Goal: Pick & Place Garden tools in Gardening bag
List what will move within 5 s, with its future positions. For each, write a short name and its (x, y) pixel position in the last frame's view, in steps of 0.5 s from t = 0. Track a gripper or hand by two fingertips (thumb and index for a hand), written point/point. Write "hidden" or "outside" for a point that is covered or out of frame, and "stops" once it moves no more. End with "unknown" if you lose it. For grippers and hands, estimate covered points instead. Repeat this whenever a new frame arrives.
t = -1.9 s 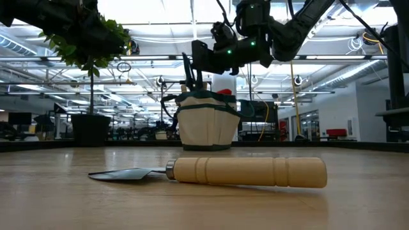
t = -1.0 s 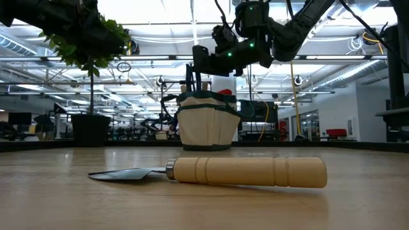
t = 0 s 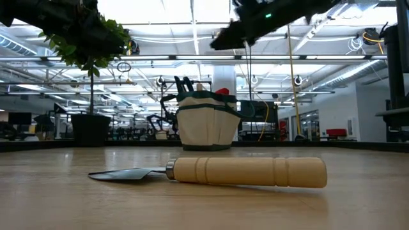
trowel with brown wooden handle: hidden hidden hidden hidden hidden hidden hidden (361, 118) (316, 97) (262, 75) (232, 60)
robot's right gripper: (218, 45)/(220, 47) (288, 41)/(275, 48) outside/(382, 31) outside outside outside outside (378, 115)/(363, 115) (320, 91)/(312, 90) (243, 58)/(241, 57) (223, 27)/(224, 28)

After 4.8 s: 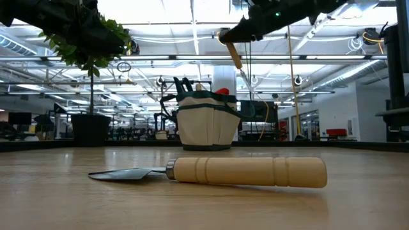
trowel with brown wooden handle: (238, 62) (223, 58) (208, 54) (205, 73) (204, 86) (204, 93) hidden hidden hidden hidden hidden
robot's left gripper: (125, 50)/(126, 44) (125, 51)/(126, 44) (125, 51)/(126, 44) (125, 51)/(126, 44) (125, 51)/(126, 44) (125, 51)/(126, 44) (125, 51)/(126, 44) (125, 44)/(125, 37) (144, 18)/(143, 8) outside outside
robot's right gripper: (225, 39)/(226, 39) (220, 16)/(221, 18) (214, 30)/(216, 32) (205, 50)/(207, 51) (202, 57)/(204, 59) (202, 62)/(205, 64) (203, 43)/(205, 46) (229, 43)/(229, 44) (270, 30)/(270, 30) (300, 31)/(300, 31) (304, 25)/(304, 25)

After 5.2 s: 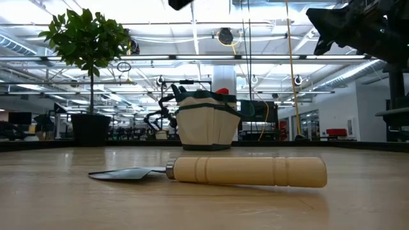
trowel with pale wooden handle: (208, 172) (208, 172) (208, 172) (208, 172) (208, 173) (204, 173) (200, 173) (194, 174) (176, 174) (196, 152) (254, 55)
robot's left gripper: outside outside (253, 34)/(261, 11) (237, 89)/(240, 71) (240, 112)/(245, 98) (243, 113)/(246, 103) (256, 139)/(260, 136) (248, 182)/(251, 188) (250, 185)/(257, 191) (286, 167)/(295, 166) (288, 34)/(294, 28)
robot's right gripper: (307, 23)/(307, 23) (301, 58)/(301, 58) (302, 82)/(302, 82) (300, 63)/(300, 63) (315, 55)/(315, 55) (322, 53)/(322, 53) stops

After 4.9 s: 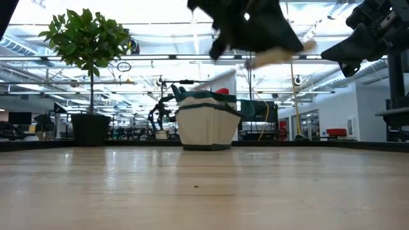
trowel with pale wooden handle: (255, 63) (250, 24) (241, 40) (240, 63) (238, 73) (237, 76) (242, 86) (270, 135) (265, 146) stops
robot's left gripper: (293, 57)/(300, 51) (265, 6)/(269, 3) (250, 23)/(253, 21) (249, 51)/(252, 50) (248, 59)/(251, 57) (247, 65)/(250, 64) (246, 67)/(251, 65) (249, 61)/(253, 59) (261, 56)/(264, 55) (262, 42)/(278, 32) (246, 55)/(270, 45)
robot's right gripper: (324, 50)/(324, 50) (323, 49)/(323, 49) (323, 49)/(323, 49) (323, 50)/(323, 50) (323, 50)/(323, 50) (323, 50)/(323, 50) (323, 50)/(323, 50) (323, 50)/(323, 50) (322, 52)/(322, 52) (320, 53)/(320, 53) (313, 52)/(313, 52)

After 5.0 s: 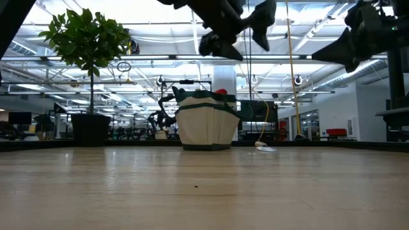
trowel with pale wooden handle: (266, 146) (266, 146) (266, 146) (266, 146) (266, 146) (266, 146) (271, 147) (277, 147) (283, 121) (282, 90) (250, 70)
robot's left gripper: (246, 55)/(270, 45) (225, 46)/(249, 34) (187, 39)/(205, 26) (166, 41)/(176, 22) (165, 36)/(171, 16) (166, 39)/(172, 19) stops
robot's right gripper: (313, 52)/(313, 52) (294, 57)/(294, 57) (274, 74)/(275, 76) (265, 103)/(273, 106) (264, 121)/(273, 123) (261, 122)/(270, 125) (259, 135)/(269, 137) (264, 143)/(271, 143) (275, 138)/(277, 138) (261, 67)/(263, 69) (235, 11)/(236, 14)

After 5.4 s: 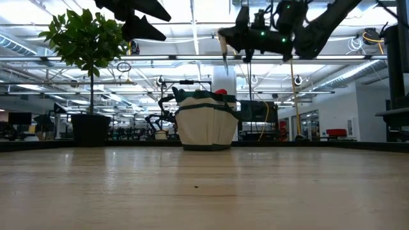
trowel with pale wooden handle: (224, 54) (223, 66) (222, 78) (222, 99) (222, 106) stops
human hand: outside outside outside outside outside (364, 116)/(361, 119) (302, 119)/(299, 123) outside (116, 109)/(113, 112) outside outside
robot's left gripper: (168, 39)/(172, 20) (162, 38)/(163, 19) (148, 47)/(146, 24) (140, 47)/(137, 24) (139, 49)/(136, 27) (133, 42)/(125, 18) (111, 36)/(94, 9) (101, 44)/(83, 18) (98, 57)/(79, 32) (97, 68)/(79, 43) (97, 67)/(77, 43)
robot's right gripper: (222, 31)/(223, 34) (215, 50)/(216, 52) (218, 58)/(219, 60) (217, 63)/(220, 67) (223, 34)/(224, 39) (249, 25)/(248, 27) (278, 14)/(278, 14) (298, 33)/(298, 33) (305, 64)/(305, 64) (304, 72)/(304, 72) (303, 72)/(303, 72)

